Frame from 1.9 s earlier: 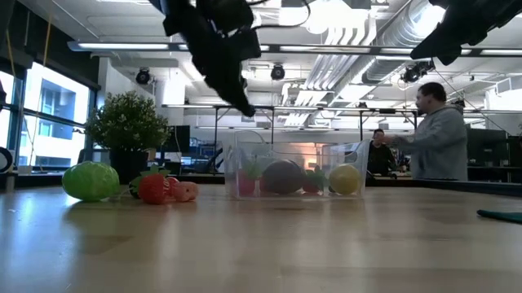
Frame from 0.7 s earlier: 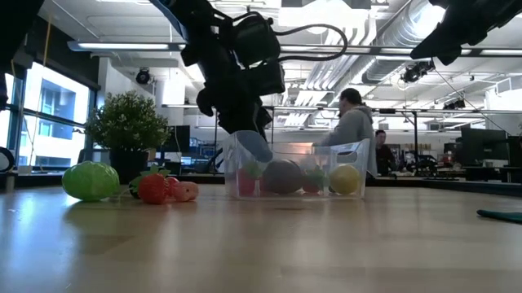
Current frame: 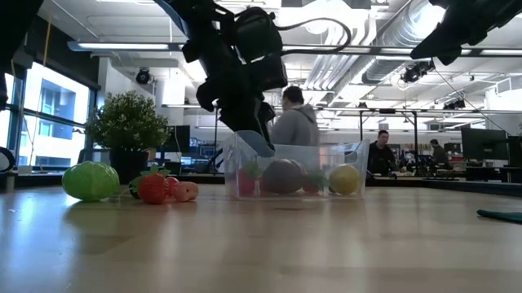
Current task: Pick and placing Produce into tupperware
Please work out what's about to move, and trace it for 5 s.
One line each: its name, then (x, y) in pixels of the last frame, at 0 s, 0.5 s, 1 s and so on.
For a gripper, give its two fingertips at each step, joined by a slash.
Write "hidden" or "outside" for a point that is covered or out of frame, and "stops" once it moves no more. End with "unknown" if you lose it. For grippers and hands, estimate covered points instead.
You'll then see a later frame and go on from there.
dark brown avocado: (283, 177) (291, 177) stops
robot's left gripper: (270, 154)/(266, 153) (268, 155)/(260, 151) (266, 115)/(258, 106) (234, 101)/(226, 95) (233, 83)/(225, 79) (234, 82)/(226, 78) (247, 79)/(239, 74) (231, 97)/(222, 91) (212, 85)/(204, 79) stops

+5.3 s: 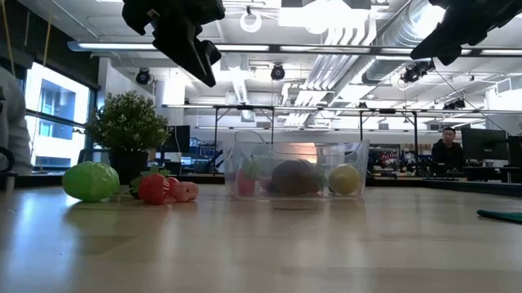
robot's left gripper: (212, 85)/(204, 79) (206, 86)/(197, 81) (187, 109)/(178, 104) (177, 125)/(170, 120) (165, 144)/(162, 139) (175, 153)/(172, 150) (172, 163)/(168, 160) (172, 176)/(167, 172) (178, 180)/(174, 177) (178, 180)/(174, 177) (175, 186)/(171, 186)

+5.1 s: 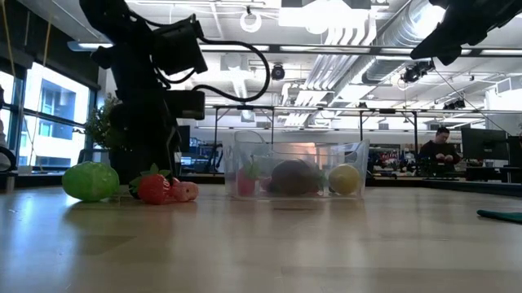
small red fruit: (170, 187) (170, 187) (170, 187) (170, 187) (171, 187) (172, 187) (172, 187) (173, 187) (174, 187) (183, 181) (215, 132)
robot's left gripper: (175, 186)/(172, 186) (176, 187)/(172, 188) (175, 187)/(172, 188) (176, 187)/(173, 187) (176, 186)/(174, 187) (179, 184)/(176, 187) (179, 183)/(176, 187) (182, 190)/(178, 193) (181, 191)/(179, 193) (188, 186)/(186, 187) (213, 140)/(212, 141)

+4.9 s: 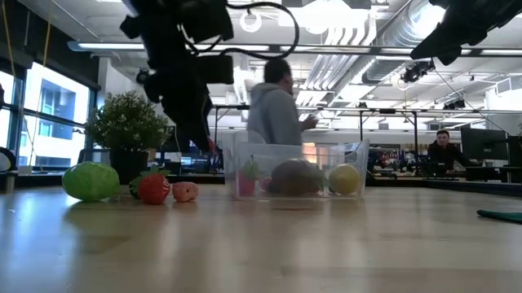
small red fruit: (205, 146) (254, 75) (271, 110) (268, 138) (267, 155) (267, 180) (267, 186) stops
robot's left gripper: (210, 150)/(208, 150) (259, 83)/(258, 80) (276, 115)/(274, 114) (272, 154)/(269, 155) (272, 155)/(268, 155) (265, 135)/(259, 132) (223, 115)/(212, 110) (165, 110)/(157, 103) (120, 139)/(109, 126) (120, 147)/(104, 131) (110, 176)/(89, 163)

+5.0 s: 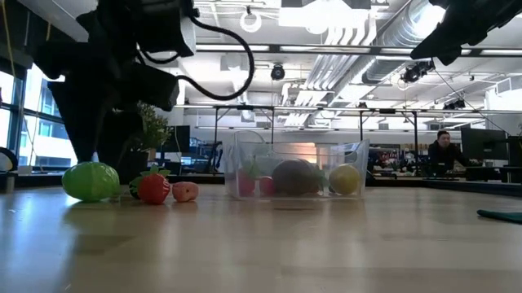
green cabbage: (91, 181) (91, 181) (92, 181) (94, 181) (98, 181) (100, 181) (110, 171) (161, 124) (211, 100) (260, 110) (275, 135)
robot's left gripper: (110, 176)/(89, 163) (111, 190)/(90, 180) (114, 190)/(97, 183) (117, 189)/(102, 186) (112, 196)/(96, 198) (112, 196)/(98, 199) (114, 196)/(101, 200) (160, 160)/(152, 161) (241, 73)/(238, 65) (285, 96)/(285, 88) (286, 150)/(285, 148)

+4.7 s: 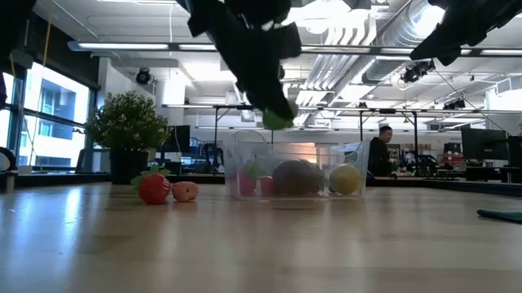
green cabbage: (280, 115) (272, 145) (264, 163) stops
robot's left gripper: (289, 125)/(289, 119) (279, 157)/(277, 157) (272, 161)/(268, 160) (277, 129)/(273, 122) (243, 117)/(230, 108) (229, 101)/(212, 96) (226, 63)/(212, 57) (228, 60)/(215, 50) (226, 48)/(202, 28) (214, 49)/(179, 24) (218, 59)/(185, 36)

